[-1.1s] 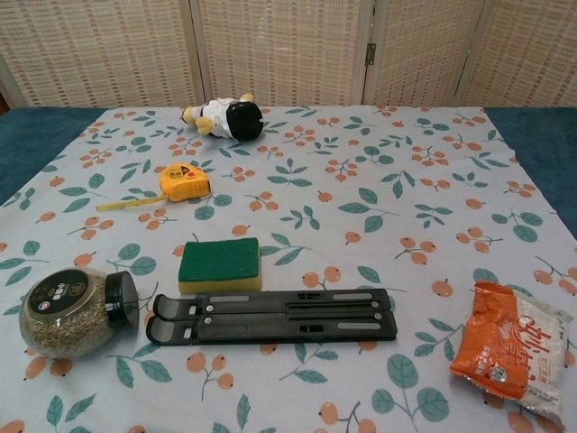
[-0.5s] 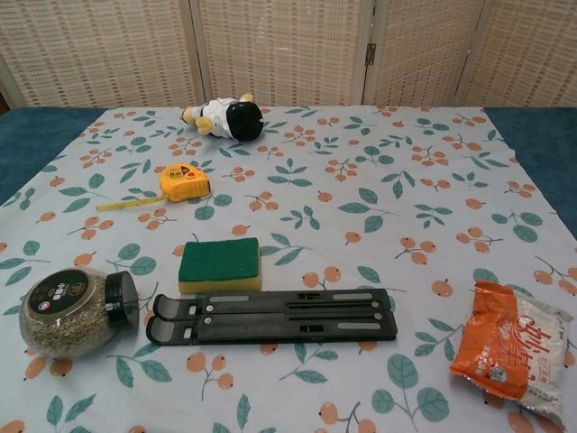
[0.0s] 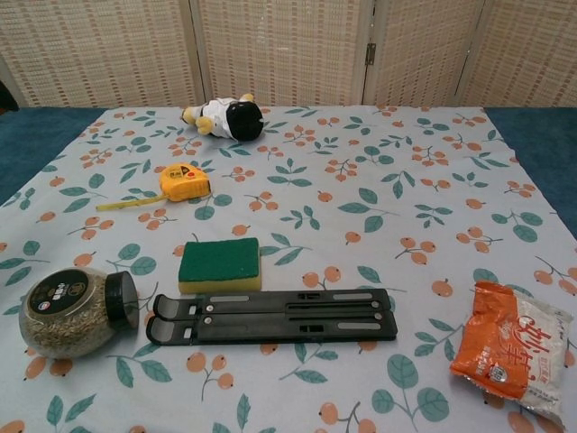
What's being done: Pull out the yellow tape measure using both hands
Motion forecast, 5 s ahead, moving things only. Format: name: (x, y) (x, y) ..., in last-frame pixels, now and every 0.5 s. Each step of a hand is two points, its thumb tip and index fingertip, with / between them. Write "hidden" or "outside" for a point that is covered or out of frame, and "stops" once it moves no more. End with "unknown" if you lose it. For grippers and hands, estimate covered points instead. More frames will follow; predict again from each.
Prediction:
yellow tape measure: (184, 182) (184, 182) (184, 182) (184, 182) (180, 177) (181, 177) (185, 177) (210, 165) (258, 122) (298, 98) (312, 97)
left robot hand: (16, 108)/(0, 47) (120, 164)/(140, 107) (168, 184)/(181, 125) (188, 198)/(200, 136) (175, 190)/(180, 139) (181, 196)/(189, 158) (186, 191)/(193, 159) (212, 178)/(215, 146) (261, 136)/(261, 99) (303, 111)/(298, 74) (318, 109)/(311, 71)
right robot hand: outside outside outside outside outside outside outside outside outside (424, 83)/(444, 11) (362, 100)/(356, 11)

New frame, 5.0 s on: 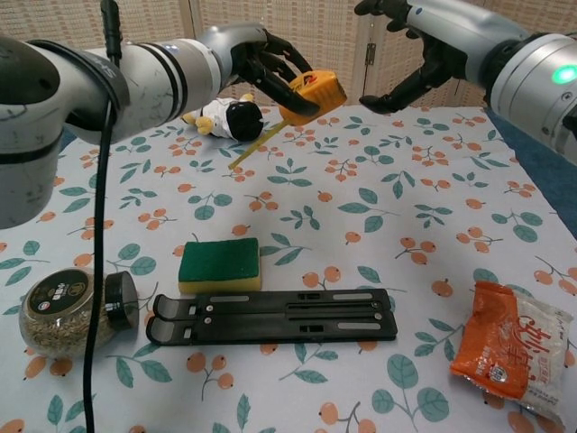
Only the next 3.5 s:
yellow tape measure: (312, 97) (316, 99) (316, 101) (315, 102) (312, 99) (300, 101) (260, 116) (222, 131)
left robot hand: (318, 109)/(311, 71) (324, 112)/(318, 73) (324, 114)/(317, 75) (321, 115)/(313, 77) (318, 111)/(310, 74) (305, 113)/(298, 75) (264, 129)/(260, 91) (225, 145)/(225, 108)
right robot hand: (362, 100)/(356, 11) (343, 97)/(342, 8) (335, 98)/(336, 11) (347, 87)/(356, 2) (358, 75)/(366, 23) (370, 61)/(365, 51) (422, 31)/(416, 23) (480, 8)/(474, 0)

